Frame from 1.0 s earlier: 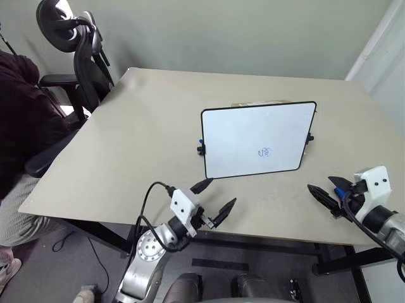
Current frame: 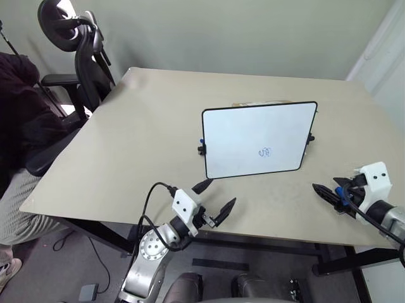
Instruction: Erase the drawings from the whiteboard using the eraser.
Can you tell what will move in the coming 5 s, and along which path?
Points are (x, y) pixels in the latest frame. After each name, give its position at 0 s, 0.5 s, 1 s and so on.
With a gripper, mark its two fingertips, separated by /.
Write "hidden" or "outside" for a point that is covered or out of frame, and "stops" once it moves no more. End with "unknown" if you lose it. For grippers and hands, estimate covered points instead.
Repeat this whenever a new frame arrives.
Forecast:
blue bone-shaped eraser: (346, 199) (346, 199) (346, 199) (347, 199) (349, 199) (315, 176) (282, 153) (270, 153) (260, 152) (267, 151) (258, 145)
left gripper: (213, 179)/(237, 198) (217, 181)/(240, 200) stops
right gripper: (313, 184)/(333, 177) (323, 188)/(339, 185) (331, 193)/(343, 193) (337, 195)/(345, 196) (340, 195)/(346, 196) (308, 173)/(314, 173) (276, 151)/(283, 150) (264, 152)/(271, 149) (255, 152)/(262, 149) (262, 151)/(269, 148) (252, 146)/(259, 142)

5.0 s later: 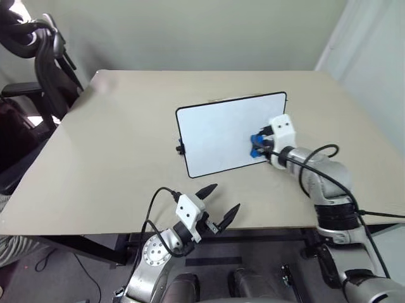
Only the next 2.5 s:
blue bone-shaped eraser: (258, 145) (226, 149) (277, 143) (315, 160) (312, 181) (311, 184)
right gripper: (252, 146)/(259, 142) (221, 149)/(228, 145) (271, 143)/(278, 139) (309, 158)/(316, 157) (308, 180)/(315, 179) (303, 179)/(325, 175)

